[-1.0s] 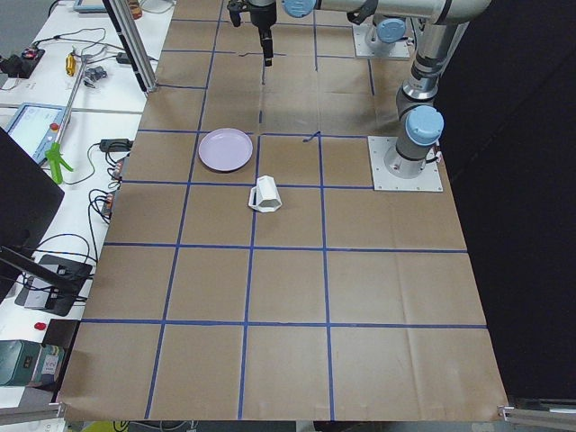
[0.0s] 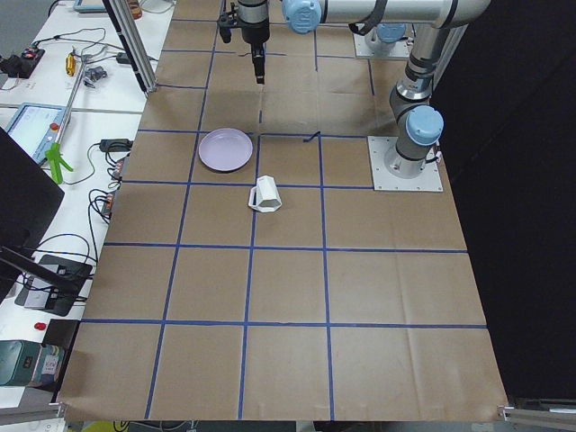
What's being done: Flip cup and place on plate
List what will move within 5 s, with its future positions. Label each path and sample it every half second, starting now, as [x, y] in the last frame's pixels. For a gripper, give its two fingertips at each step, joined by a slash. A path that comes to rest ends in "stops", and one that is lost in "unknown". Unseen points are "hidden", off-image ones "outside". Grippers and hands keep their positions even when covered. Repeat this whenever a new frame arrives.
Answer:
white faceted cup: [265, 194] [265, 194] [265, 194] [265, 194] [265, 194] [265, 194] [265, 194] [263, 188] [261, 179] [254, 165] [245, 148]
black robot gripper: [260, 84]/[261, 80] [257, 143]/[258, 140] [264, 181]/[264, 180] [271, 217]/[271, 219] [270, 213]/[270, 216] [267, 204]/[267, 209] [264, 195]/[265, 201] [263, 188]/[264, 193] [261, 181]/[262, 185] [254, 169]/[254, 172] [243, 153]/[244, 156]

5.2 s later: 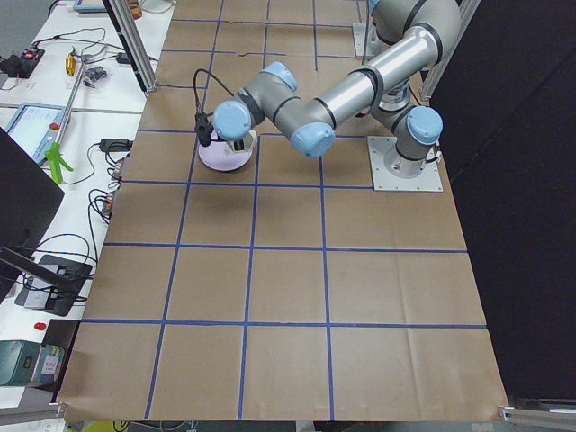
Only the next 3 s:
white faceted cup: [241, 141] [230, 124] [222, 113] [223, 123] [223, 133] [224, 141] [224, 141]
black robot gripper: [239, 148]/[239, 149] [229, 121]/[230, 120] [223, 103]/[224, 100] [224, 111]/[225, 107] [226, 119]/[227, 115] [232, 121]/[233, 116] [259, 91]/[260, 87]

